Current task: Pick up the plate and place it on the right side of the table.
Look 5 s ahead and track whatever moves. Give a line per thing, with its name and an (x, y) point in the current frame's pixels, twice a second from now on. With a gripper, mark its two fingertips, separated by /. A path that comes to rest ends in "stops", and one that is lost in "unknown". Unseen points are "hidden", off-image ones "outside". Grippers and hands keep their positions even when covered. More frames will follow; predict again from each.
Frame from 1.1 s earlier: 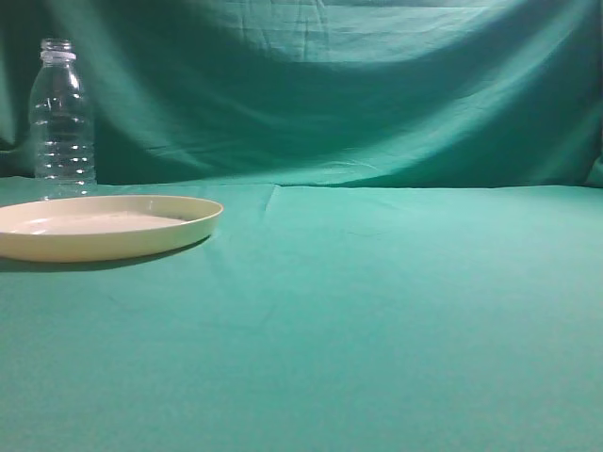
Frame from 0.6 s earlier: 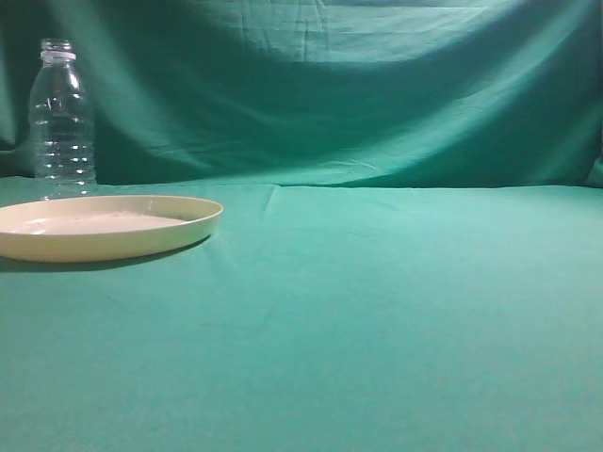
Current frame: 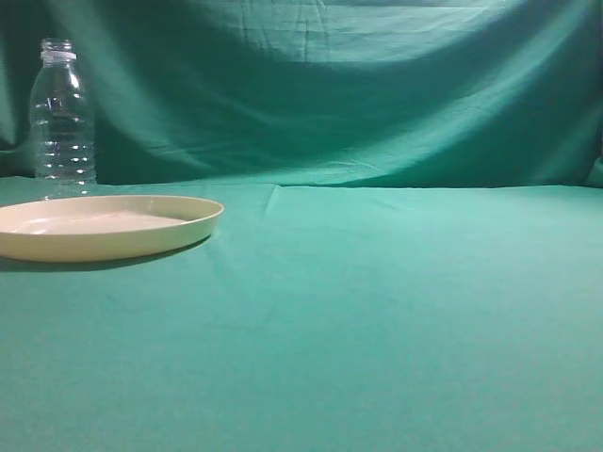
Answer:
cream round plate: (100, 227) (100, 227) (100, 227) (100, 227) (100, 227) (100, 227) (93, 229) (232, 154) (418, 54) (564, 180) (579, 223)
black robot gripper: outside outside outside (261, 59)/(273, 63) (189, 155)/(235, 158) (173, 214)/(229, 210) (190, 222)/(216, 215) (319, 131)/(332, 128) (482, 13)/(491, 13) outside outside

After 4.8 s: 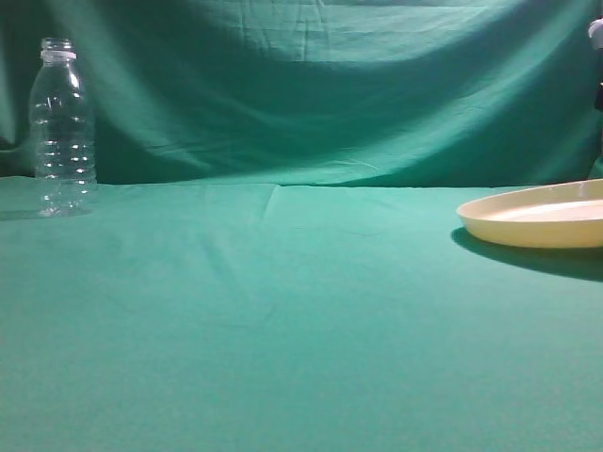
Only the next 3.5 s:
cream round plate: (578, 213) (580, 231) stops

